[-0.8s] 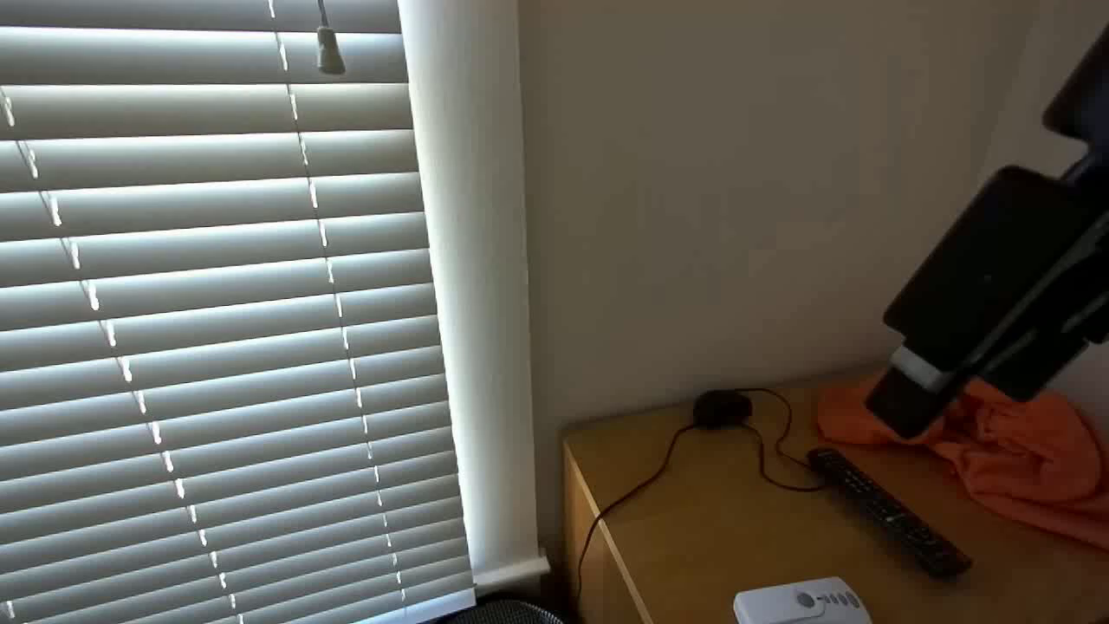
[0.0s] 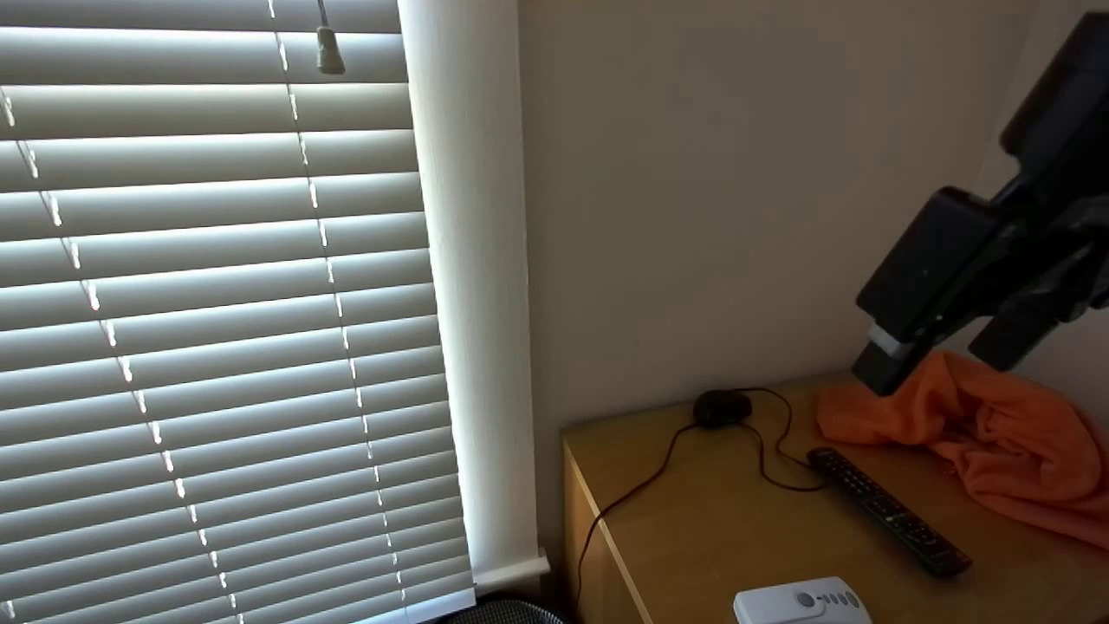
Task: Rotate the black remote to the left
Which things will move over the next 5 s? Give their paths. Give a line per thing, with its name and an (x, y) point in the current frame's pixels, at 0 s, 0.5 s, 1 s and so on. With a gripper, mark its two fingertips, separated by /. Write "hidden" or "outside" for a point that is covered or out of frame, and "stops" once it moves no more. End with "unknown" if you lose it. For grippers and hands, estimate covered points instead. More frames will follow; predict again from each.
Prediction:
black robot gripper: (872, 385)/(988, 361) (845, 399)/(945, 377) (818, 413)/(902, 394) (815, 437)/(891, 420) (840, 465)/(914, 455) (840, 477)/(903, 473) (850, 496)/(905, 490) (855, 509)/(908, 500) (857, 510)/(896, 499) (860, 505)/(888, 499) (861, 495)/(891, 503)

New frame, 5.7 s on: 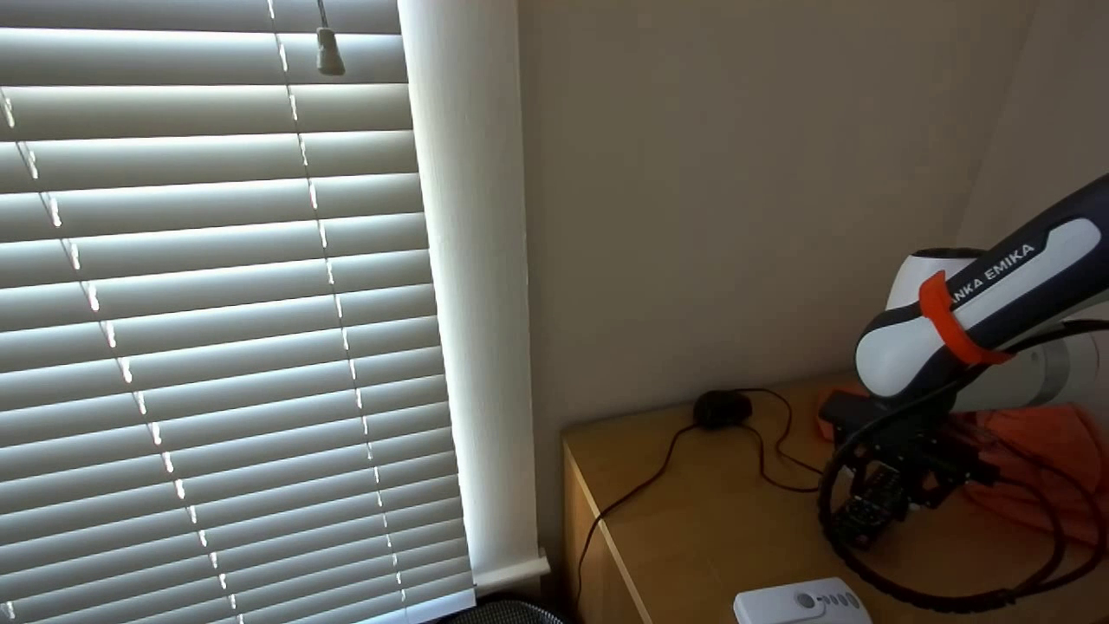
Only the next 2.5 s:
black robot gripper: (863, 482)/(894, 508) (853, 487)/(905, 510) (842, 475)/(905, 501) (829, 439)/(919, 471) (842, 434)/(922, 454) (857, 442)/(924, 450)

